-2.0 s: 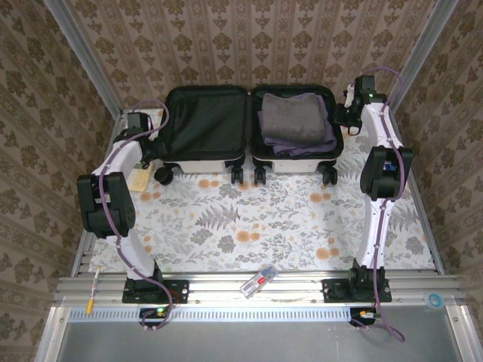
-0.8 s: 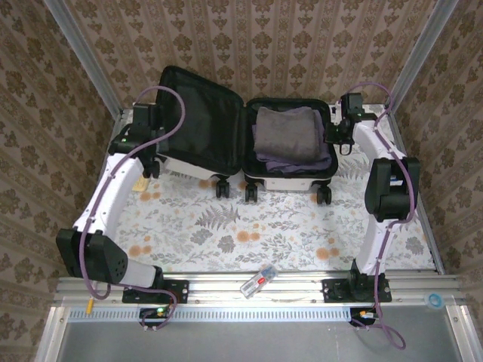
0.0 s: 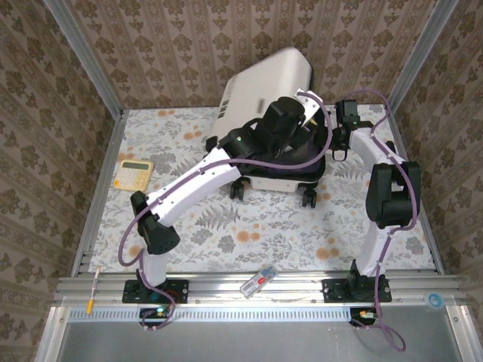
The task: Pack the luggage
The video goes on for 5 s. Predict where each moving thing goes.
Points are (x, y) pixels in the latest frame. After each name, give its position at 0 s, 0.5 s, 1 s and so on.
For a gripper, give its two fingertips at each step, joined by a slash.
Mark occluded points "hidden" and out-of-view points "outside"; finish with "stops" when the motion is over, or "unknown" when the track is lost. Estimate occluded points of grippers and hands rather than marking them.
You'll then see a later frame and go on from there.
white hard-shell suitcase: (270, 122) (276, 139) (276, 139) (276, 140) (276, 145) (275, 151) (275, 153) (275, 153) (275, 152) (263, 153) (258, 155)
robot's left gripper: (289, 106)/(307, 120) (214, 94)/(239, 101) (187, 132)/(208, 131) (206, 138)/(223, 137) (230, 165)/(248, 168) (247, 170)/(267, 179) (201, 113)/(224, 114) (205, 131)/(220, 125) (216, 128)/(227, 120) (194, 146)/(204, 136) (177, 161)/(191, 150)
robot's right gripper: (316, 140)/(322, 142) (332, 131)/(345, 139) (325, 120)/(336, 132) (313, 108)/(324, 119) (288, 103)/(305, 102) (243, 124)/(257, 120) (314, 120)/(335, 124) (339, 138)/(351, 154) (337, 131)/(344, 146) (310, 116)/(318, 131) (295, 115)/(307, 128)

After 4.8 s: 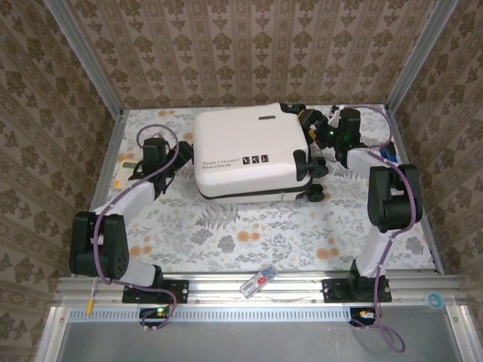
white hard-shell suitcase: (254, 155) (263, 155) (271, 155) (277, 154) (278, 153) (279, 152) (286, 149) (274, 152) (254, 158) (241, 164) (243, 159)
robot's left gripper: (177, 160)/(190, 149) (181, 159)/(197, 150) (196, 170)/(215, 164) (206, 165)/(224, 162) (210, 164)/(228, 161) (222, 166)/(239, 164) (228, 161)/(245, 159) (221, 156)/(238, 153) (185, 155)/(202, 149) (172, 157)/(192, 149) (178, 143)/(199, 137)
robot's right gripper: (296, 116)/(306, 131) (288, 117)/(301, 125) (285, 96)/(299, 102) (217, 130)/(226, 132) (279, 100)/(292, 104) (295, 107)/(313, 109) (309, 105)/(329, 107) (306, 111)/(321, 113) (274, 126)/(289, 126) (261, 128)/(277, 127) (267, 122)/(283, 122)

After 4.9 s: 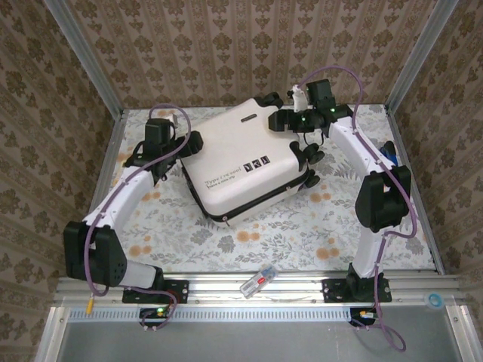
white hard-shell suitcase: (243, 159) (242, 158) (242, 158) (242, 158) (242, 158) (242, 158) (242, 155) (243, 144) (253, 134) stops
robot's left gripper: (178, 145)/(199, 139) (178, 126)/(201, 123) (209, 114)/(234, 119) (247, 136)/(271, 142) (245, 145)/(270, 151) (248, 180)/(268, 185) (241, 195)/(261, 198) (211, 183)/(230, 184) (218, 141)/(240, 145) (275, 106)/(295, 118) (288, 125)/(306, 140)
robot's right gripper: (267, 124)/(284, 124) (265, 107)/(283, 107) (297, 138)/(317, 135) (284, 198)/(299, 193) (284, 191)/(292, 190) (284, 192)/(284, 192) (286, 191)/(286, 191) (288, 183)/(289, 183) (289, 174)/(289, 174) stops

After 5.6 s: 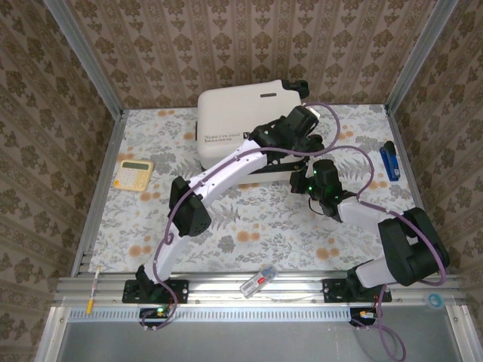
white hard-shell suitcase: (253, 134) (253, 133) (243, 132) (233, 131) (233, 128) (234, 127) (234, 127) (234, 127) (233, 128) (231, 130) (230, 135)
robot's left gripper: (285, 127)/(302, 140) (285, 127)/(302, 139) (278, 126)/(295, 137) (262, 128)/(278, 139) (254, 128)/(269, 139) (279, 119)/(290, 137) (291, 124)/(298, 144) (298, 123)/(305, 145) (295, 122)/(300, 137) (295, 125)/(298, 134) (291, 141)/(293, 151)
robot's right gripper: (293, 175)/(293, 175) (301, 171)/(301, 171) (294, 168)/(295, 168) (284, 168)/(284, 168) (291, 158)/(291, 158) (290, 157)/(290, 157) (290, 158)/(290, 158) (289, 158)/(290, 158) (289, 158)/(290, 158) (288, 159)/(288, 159) (290, 163)/(290, 163)

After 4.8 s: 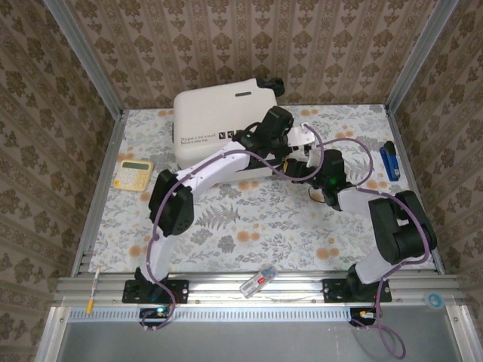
white hard-shell suitcase: (229, 131) (232, 140) (237, 140) (241, 140) (242, 137) (244, 131) (248, 127) stops
robot's left gripper: (292, 132)/(295, 142) (293, 149)/(295, 159) (292, 156)/(294, 167) (282, 180)/(282, 181) (243, 171)/(244, 172) (206, 147)/(209, 148) (236, 140)/(251, 146) (270, 144)/(285, 164) (266, 143)/(273, 168) (278, 141)/(279, 166) (282, 144)/(280, 165)
robot's right gripper: (286, 164)/(286, 164) (290, 163)/(291, 163) (291, 155)/(291, 155) (300, 148)/(300, 148) (300, 153)/(300, 153) (288, 160)/(288, 160) stops

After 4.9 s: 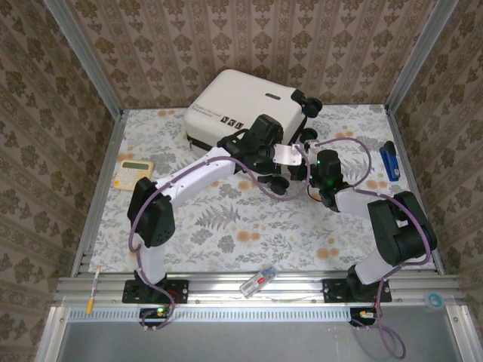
white hard-shell suitcase: (248, 127) (248, 127) (248, 127) (248, 130) (247, 134) (243, 135) (241, 135) (243, 133) (244, 128) stops
robot's left gripper: (281, 141)/(279, 164) (285, 150)/(283, 166) (286, 148)/(285, 160) (282, 152)/(281, 164) (271, 159)/(273, 171) (255, 162)/(260, 173) (240, 160)/(250, 170) (225, 161)/(237, 169) (217, 166)/(220, 168) (205, 160)/(215, 164) (259, 126)/(278, 132)
robot's right gripper: (289, 160)/(289, 160) (289, 160)/(289, 160) (291, 159)/(291, 159) (300, 146)/(301, 147) (310, 141)/(310, 141) (306, 146)/(306, 146) (304, 150)/(304, 150) (303, 149)/(303, 149) stops

